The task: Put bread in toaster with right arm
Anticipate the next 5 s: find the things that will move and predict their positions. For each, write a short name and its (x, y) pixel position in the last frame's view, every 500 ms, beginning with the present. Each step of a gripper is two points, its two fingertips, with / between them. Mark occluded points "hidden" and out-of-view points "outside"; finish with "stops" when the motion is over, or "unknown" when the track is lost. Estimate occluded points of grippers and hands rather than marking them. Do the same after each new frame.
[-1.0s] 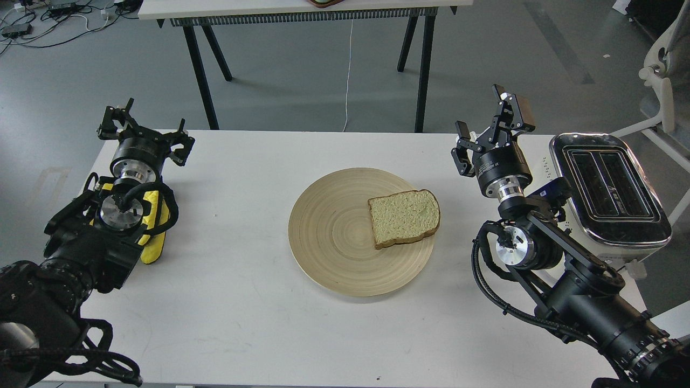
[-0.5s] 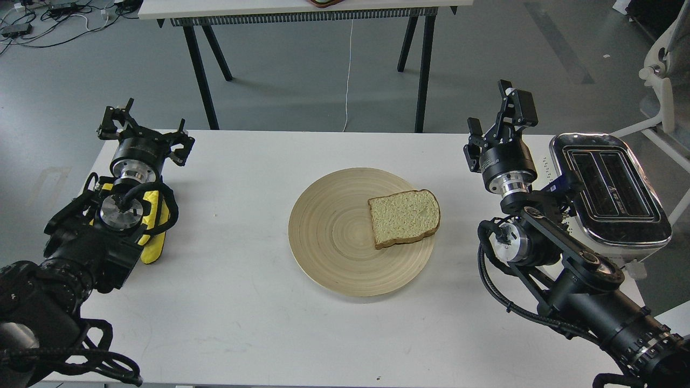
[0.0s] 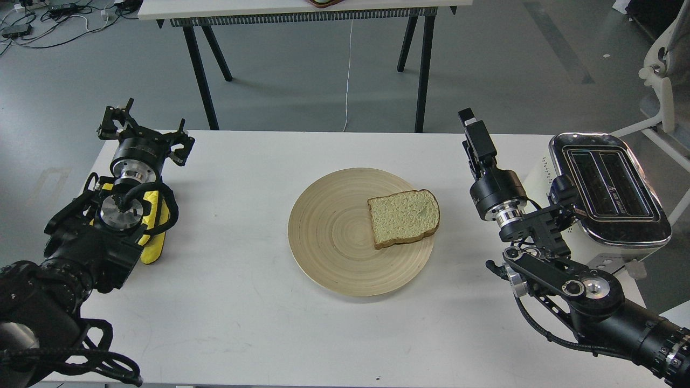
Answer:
slice of bread: (403, 218) (403, 218) (403, 218) (403, 218) (403, 218) (403, 218) (403, 218) (401, 217) (422, 169) (575, 112) (657, 104)
robot's right gripper: (463, 121)/(469, 146) (458, 177)/(471, 197) (447, 194)/(460, 211) (441, 197)/(451, 211) (438, 203)/(448, 215) (438, 203)/(446, 213) (436, 211)/(441, 216) (439, 211)/(441, 213) (460, 163)/(460, 163) (642, 71)/(642, 71) outside

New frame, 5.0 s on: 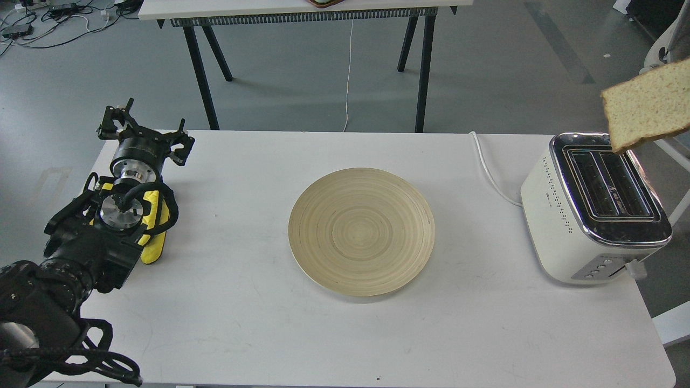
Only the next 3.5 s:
slice of bread: (657, 102) (655, 139) (636, 156) (623, 158) (632, 158) (634, 161) (614, 169) (594, 177)
robot's right gripper: outside outside outside (671, 159)/(671, 160) (682, 151)/(682, 151) outside (681, 149)/outside (630, 133)/(643, 157)

